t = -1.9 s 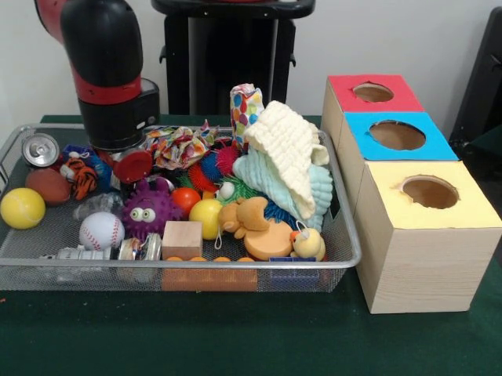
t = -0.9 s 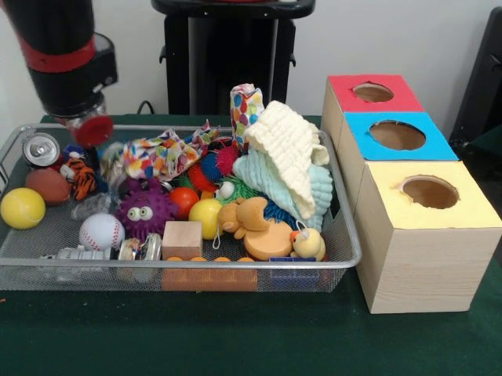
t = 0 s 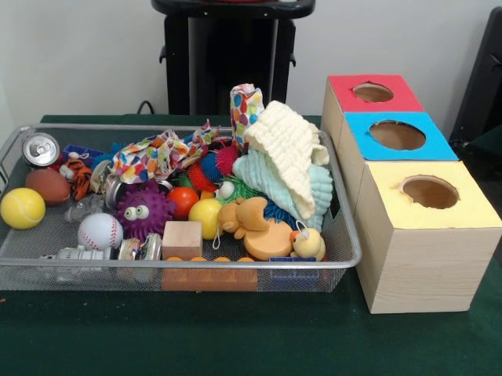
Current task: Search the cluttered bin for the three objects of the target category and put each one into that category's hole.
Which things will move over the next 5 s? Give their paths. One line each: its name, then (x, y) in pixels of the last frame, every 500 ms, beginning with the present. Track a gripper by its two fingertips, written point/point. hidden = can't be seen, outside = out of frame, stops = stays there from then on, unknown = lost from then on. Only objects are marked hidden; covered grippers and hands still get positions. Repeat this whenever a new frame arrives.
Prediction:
yellow tennis ball: (22, 208) (22, 208) (31, 213) (26, 216) (19, 216) (19, 216) (19, 216) (19, 217) (23, 215) (29, 215) (38, 215)
crushed silver can: (108, 184) (108, 184) (108, 184) (111, 183) (115, 183) (116, 185) (116, 185) (116, 185) (116, 185) (115, 184) (119, 181)
robot gripper: outside (8, 182)/(0, 175) (45, 187)/(31, 179) (83, 193)/(66, 182) (98, 195)/(81, 184) (83, 196)/(67, 186) (64, 198)/(47, 188) (45, 201)/(28, 192) (49, 204)/(32, 195) (61, 208)/(45, 199) (80, 214)/(64, 203)

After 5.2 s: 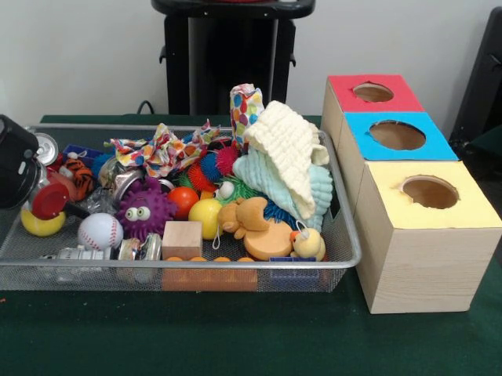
yellow tennis ball: (42, 215) (39, 216) (38, 216) (39, 215) (40, 211) (44, 208) (46, 210) (40, 214) (12, 227) (3, 234) (0, 236)
brown toy football: (56, 190) (56, 190) (56, 190) (56, 190) (55, 186) (54, 182) (54, 181) (53, 186) (35, 196) (26, 199) (25, 200)
crumpled polka-dot paper: (162, 150) (161, 150) (160, 150) (159, 150) (158, 150) (159, 148) (159, 147) (155, 149) (151, 152) stops
crushed silver can: (121, 179) (117, 182) (117, 183) (118, 183) (118, 184) (121, 181) (121, 180) (114, 185) (106, 190) (98, 196) (90, 201)
crushed clear plastic bottle: (96, 204) (93, 205) (93, 206) (93, 206) (93, 207) (94, 208) (93, 210) (85, 214) (60, 229) (53, 233) (52, 234)
robot gripper: (89, 216)/(74, 205) (92, 223)/(76, 211) (93, 224)/(78, 212) (94, 222)/(79, 210) (98, 211)/(85, 201) (108, 201)/(95, 190) (114, 199)/(101, 188) (105, 205)/(89, 196) (72, 233)/(50, 225) (59, 247)/(33, 239) (56, 254)/(25, 246)

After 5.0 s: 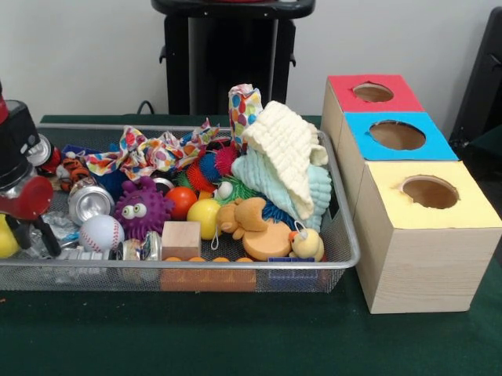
robot gripper: (56, 254)/(25, 246) (56, 252)/(20, 243) (55, 249)/(16, 236) (57, 248)/(20, 234) (60, 250)/(28, 240) (56, 252)/(29, 241) (55, 253)/(29, 242) (55, 253)/(29, 243) (55, 254)/(29, 244) (57, 253)/(30, 242) (60, 251)/(32, 236)

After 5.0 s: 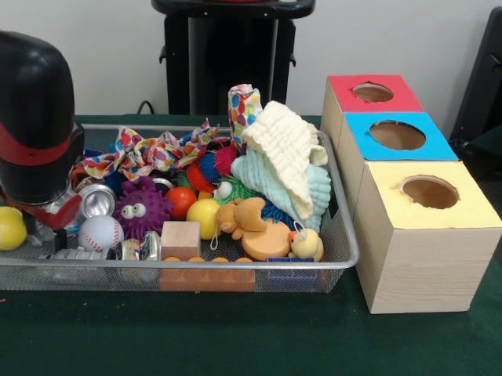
yellow tennis ball: (5, 229) (1, 227) (0, 227) (0, 227) (2, 218) (2, 204) (0, 215) (0, 254) stops
brown toy football: hidden hidden hidden hidden (25, 190) (24, 189) (25, 190) (25, 196) (24, 197) (30, 195) (43, 190)
robot gripper: (60, 251)/(32, 236) (35, 239)/(26, 232) (34, 239)/(26, 232) (34, 239)/(26, 232) (33, 221)/(25, 215) (22, 194)/(14, 189) (11, 180)/(3, 175) outside outside outside (13, 209)/(0, 204)

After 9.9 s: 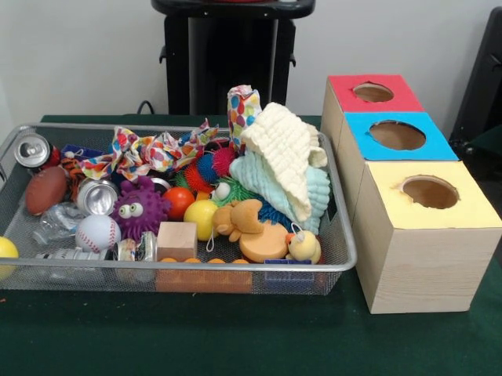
robot gripper: outside outside outside (12, 176)/(0, 172) (32, 184)/(8, 176) outside outside outside (16, 165)/(4, 158) (40, 176)/(16, 163) (53, 191)/(28, 175)

